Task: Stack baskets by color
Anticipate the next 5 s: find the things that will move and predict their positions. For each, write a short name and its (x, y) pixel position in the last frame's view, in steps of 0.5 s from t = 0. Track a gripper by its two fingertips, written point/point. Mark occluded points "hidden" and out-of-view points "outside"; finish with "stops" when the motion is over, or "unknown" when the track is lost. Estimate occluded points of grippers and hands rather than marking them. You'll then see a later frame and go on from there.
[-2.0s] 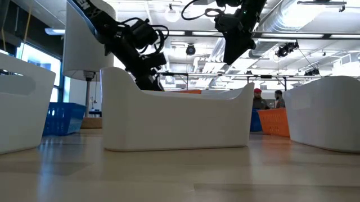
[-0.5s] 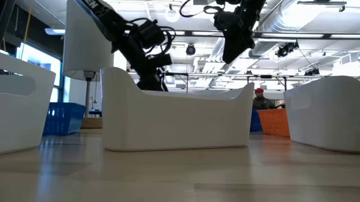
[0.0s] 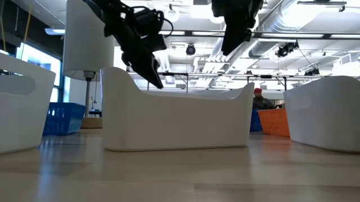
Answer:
white plastic bin: (177, 113) (177, 113) (177, 113) (178, 114) (178, 114) (179, 113) (181, 106) (197, 75) (236, 40) (285, 27) (308, 33)
robot's left gripper: (162, 87)/(159, 86) (144, 66)/(140, 63) (123, 56)/(119, 52) (114, 51)/(109, 45) (112, 50)/(106, 45) (110, 52)/(104, 47) stops
robot's right gripper: (223, 51)/(225, 55) (218, 40)/(218, 46) (199, 40)/(195, 47) (192, 72)/(186, 74) (190, 96)/(184, 96) (188, 103)/(188, 103) (195, 86)/(195, 86) (204, 56)/(204, 56) (237, 34)/(237, 34) (275, 14)/(275, 14) (303, 3)/(303, 3)

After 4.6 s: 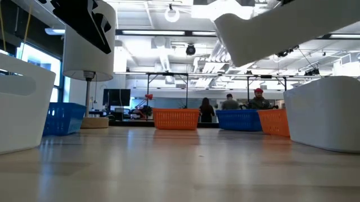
white plastic bin: (295, 26) (312, 35) (329, 45) (335, 55) (335, 66) (331, 81) (328, 86) (325, 91) (322, 83) (317, 78) (318, 91)
white plastic bin: (334, 114) (334, 114) (334, 114) (334, 114) (334, 115) (331, 115) (327, 116) (324, 116) (321, 116) stops
robot's left gripper: (110, 52)/(104, 47) (110, 52)/(104, 47) (110, 52)/(104, 47) (112, 50)/(107, 45) (116, 47)/(111, 41) stops
robot's right gripper: (282, 14)/(282, 14) (308, 2)/(308, 2) (333, 22)/(333, 22) (347, 34)/(347, 34) (349, 38)/(349, 38) (331, 50)/(331, 50) (322, 62)/(322, 62) (326, 72)/(326, 72) (319, 66)/(319, 66) (313, 54)/(313, 54) (321, 65)/(321, 65)

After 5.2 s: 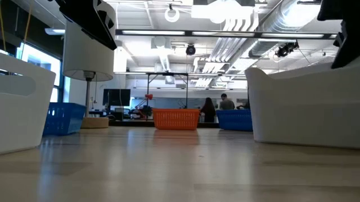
white plastic bin: (319, 98) (321, 111) stops
blue plastic basket: (58, 119) (58, 119) (58, 119) (58, 119) (58, 119) (58, 119) (59, 119) (69, 109) (99, 84) (151, 69) (180, 62)
robot's left gripper: (116, 48)/(111, 43) (116, 48)/(111, 43) (94, 62)/(89, 58) (69, 73)/(65, 69) (63, 97)/(57, 98) (60, 113)/(53, 117) (57, 117)/(56, 117) (67, 111)/(67, 111) (112, 78)/(112, 78) (161, 61)/(161, 61) (186, 56)/(186, 56)
robot's right gripper: (334, 70)/(334, 70) (338, 62)/(335, 66) (309, 45)/(309, 51) (291, 45)/(292, 50) (290, 46)/(291, 51) (290, 46)/(291, 51) (289, 45)/(290, 50) (283, 41)/(285, 46) (273, 45)/(277, 50) (267, 58)/(273, 61) (263, 60)/(269, 62)

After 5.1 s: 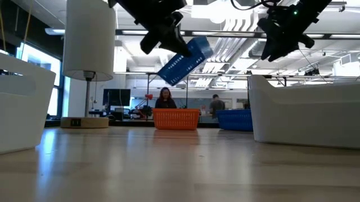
blue plastic basket: (185, 61) (190, 58) (188, 63) (180, 75) (177, 79) (178, 79) (179, 79) (180, 83) (191, 92) (209, 89) (226, 85)
robot's left gripper: (190, 54)/(190, 54) (194, 51)/(194, 51) (184, 62)/(184, 62) (169, 74)/(169, 74) (171, 80)/(171, 80) (171, 79)/(171, 79) (173, 76)/(173, 76) (174, 75)/(174, 75) (176, 70)/(169, 77) (175, 74)/(170, 79) (175, 75)/(170, 80)
robot's right gripper: (262, 60)/(268, 61) (239, 43)/(243, 46) (230, 33)/(233, 38) (214, 46)/(218, 51) (203, 55)/(207, 60) (198, 63)/(201, 68) (198, 77)/(200, 79) (199, 83)/(199, 83) (208, 90)/(208, 90) (220, 78)/(220, 78) (240, 67)/(240, 67)

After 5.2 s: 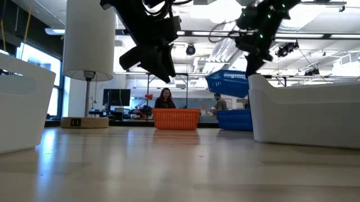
blue plastic basket: (233, 84) (238, 93) (242, 102) (244, 107) (245, 113) (245, 116) (245, 117) (245, 117) (245, 117) (247, 118) (251, 118)
blue plastic basket: (242, 120) (242, 120) (242, 120) (244, 120) (245, 120) (245, 120) (245, 120) (245, 120) (245, 120) (247, 120) (251, 120)
robot's right gripper: (247, 78)/(247, 78) (252, 84)/(252, 84) (258, 96)/(258, 96) (261, 100)/(261, 100) (262, 106)/(262, 106) (257, 100)/(261, 101) (249, 93)/(252, 95) (244, 94)/(248, 96) (247, 110)/(251, 110) (254, 110)/(258, 109) (260, 110)/(264, 108)

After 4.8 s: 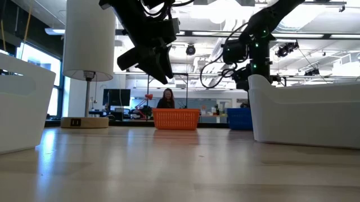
orange plastic basket: hidden hidden hidden hidden hidden hidden hidden (253, 105) (229, 88) (202, 66) (191, 56)
robot's left gripper: (172, 77)/(167, 82) (172, 77)/(167, 82) (172, 77)/(167, 82) (172, 77)/(167, 82) (168, 79)/(163, 84) (167, 80)/(163, 84) (156, 90)/(152, 93) (155, 92)/(153, 95) (161, 83)/(159, 86) (150, 69)/(149, 70) (140, 62)/(139, 64)
robot's right gripper: (259, 110)/(263, 109) (262, 109)/(265, 107) (265, 107)/(267, 105) (276, 95)/(276, 96) (286, 108)/(284, 109) (290, 119)/(288, 119) (287, 117)/(287, 117) (258, 96)/(258, 96) (236, 81)/(236, 81) (210, 62)/(210, 62) (198, 56)/(198, 56)

